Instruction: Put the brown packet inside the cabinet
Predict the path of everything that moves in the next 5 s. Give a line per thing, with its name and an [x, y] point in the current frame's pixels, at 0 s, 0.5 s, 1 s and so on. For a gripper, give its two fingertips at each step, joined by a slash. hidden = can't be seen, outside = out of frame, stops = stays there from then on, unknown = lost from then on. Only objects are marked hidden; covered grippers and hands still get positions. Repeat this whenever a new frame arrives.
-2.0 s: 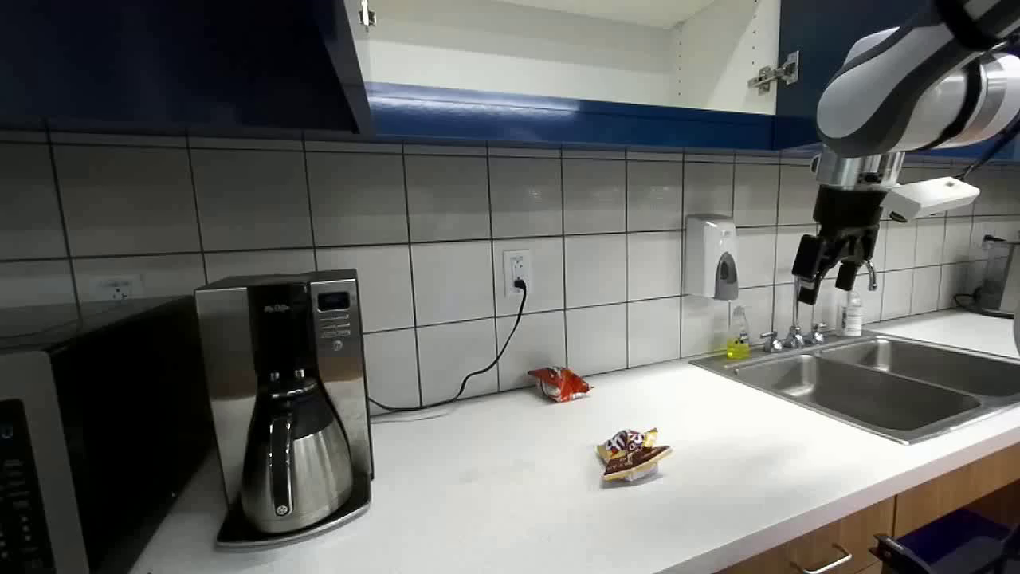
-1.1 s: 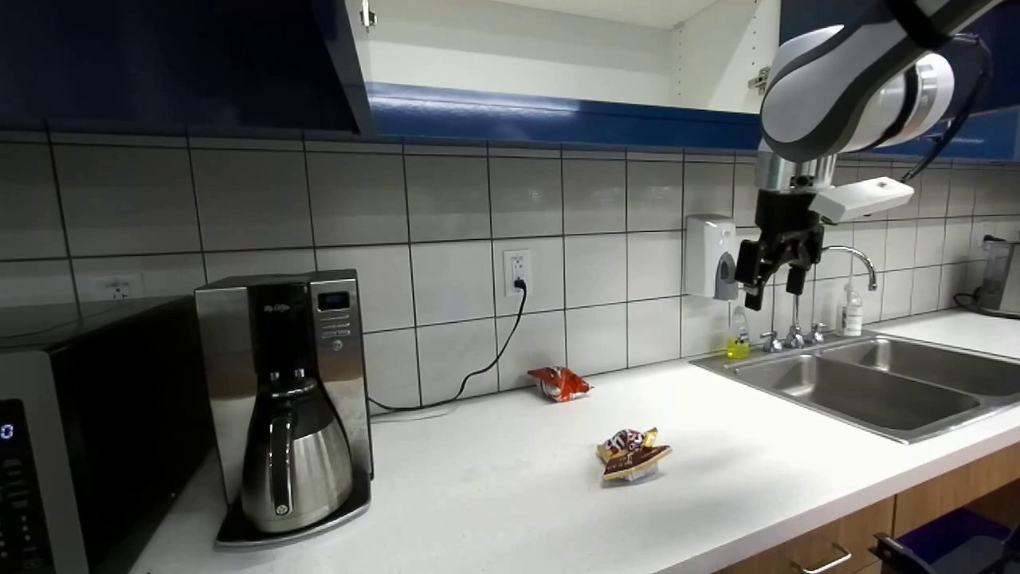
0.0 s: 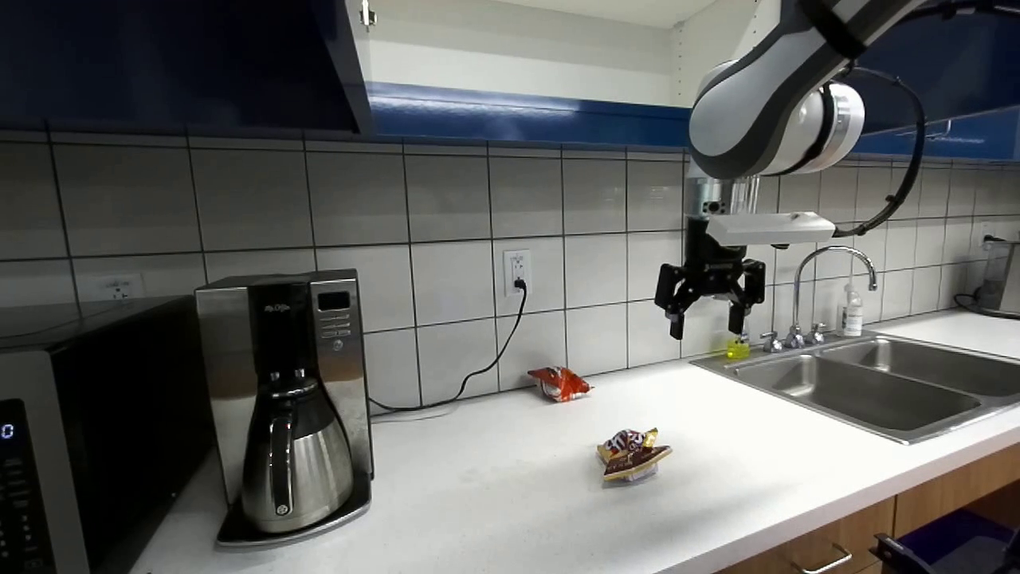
gripper: [731, 331]/[679, 338] [716, 346]/[664, 353] [713, 346]/[662, 353] [716, 363]/[666, 369] [709, 384]/[659, 391] [692, 394]/[645, 402] [677, 412]/[629, 421] [672, 425]/[624, 434] [667, 430]/[618, 437] [663, 432]/[612, 436] [660, 436]/[609, 439]

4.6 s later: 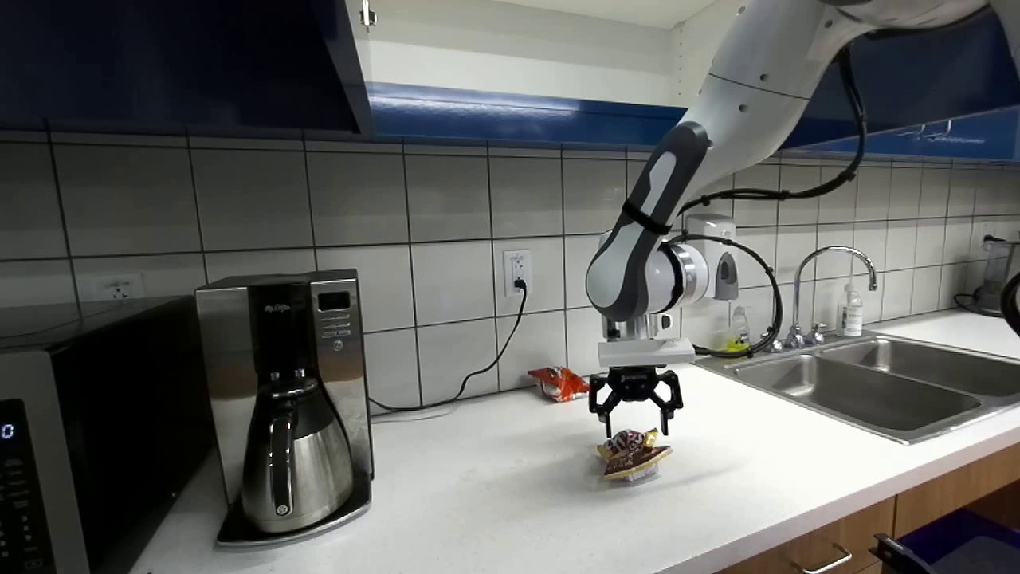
brown snack packet: [633, 454] [633, 454] [633, 454] [633, 454] [629, 453] [624, 449] [624, 434] [636, 416] [654, 379] [671, 307] [688, 235]
gripper: [662, 433]/[611, 436] [660, 437]/[610, 440] [657, 440]/[607, 442] [649, 443]/[606, 445] [632, 452]/[617, 453] [617, 443]/[617, 443] [618, 429]/[618, 429] [630, 413]/[630, 413] [649, 389]/[649, 389] [671, 330]/[670, 330] [686, 232]/[685, 232]

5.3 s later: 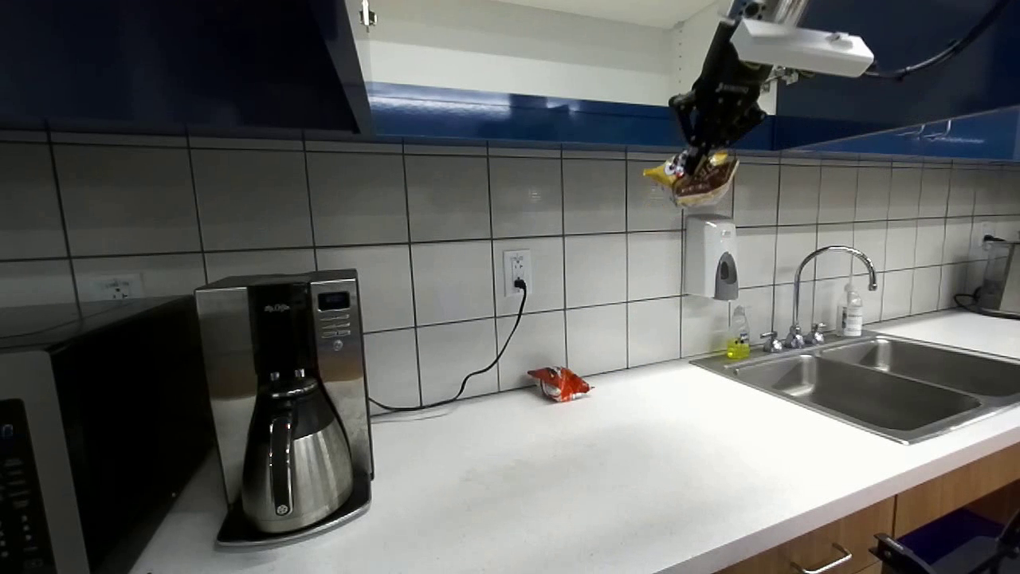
brown snack packet: [693, 179] [689, 78] [674, 6] [641, 7] [612, 21] [589, 55] [574, 82] [575, 90] stops
gripper: [691, 170]/[690, 170] [690, 66]/[689, 66] outside outside [609, 16]/[608, 16] [583, 58]/[582, 58] [575, 82]/[574, 82] [573, 90]/[573, 90] [587, 86]/[565, 84] [608, 66]/[569, 62] [625, 62]/[584, 56]

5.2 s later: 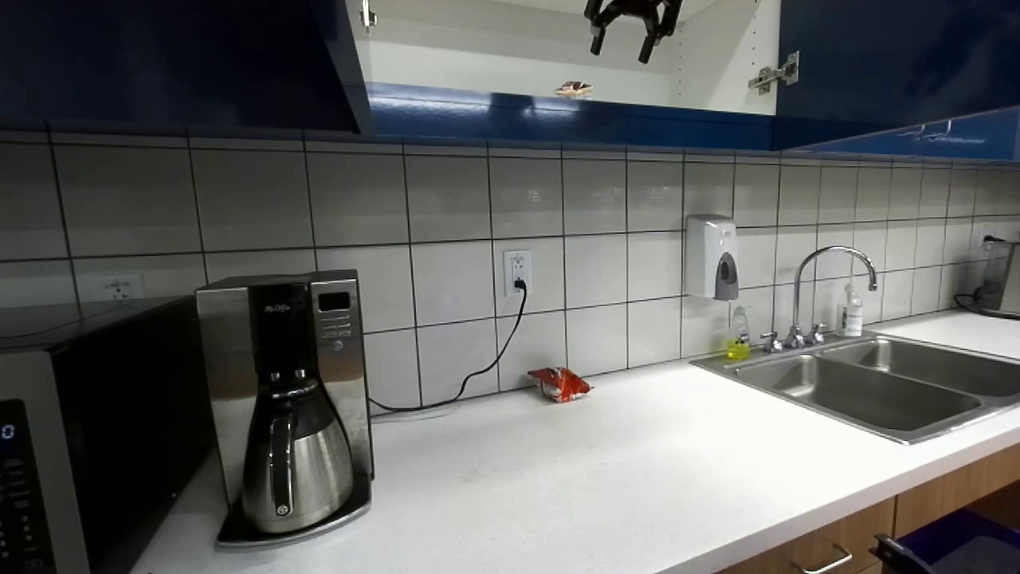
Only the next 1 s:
gripper: [641, 61]/[598, 55] [686, 72]/[639, 66] [703, 126]/[659, 123]

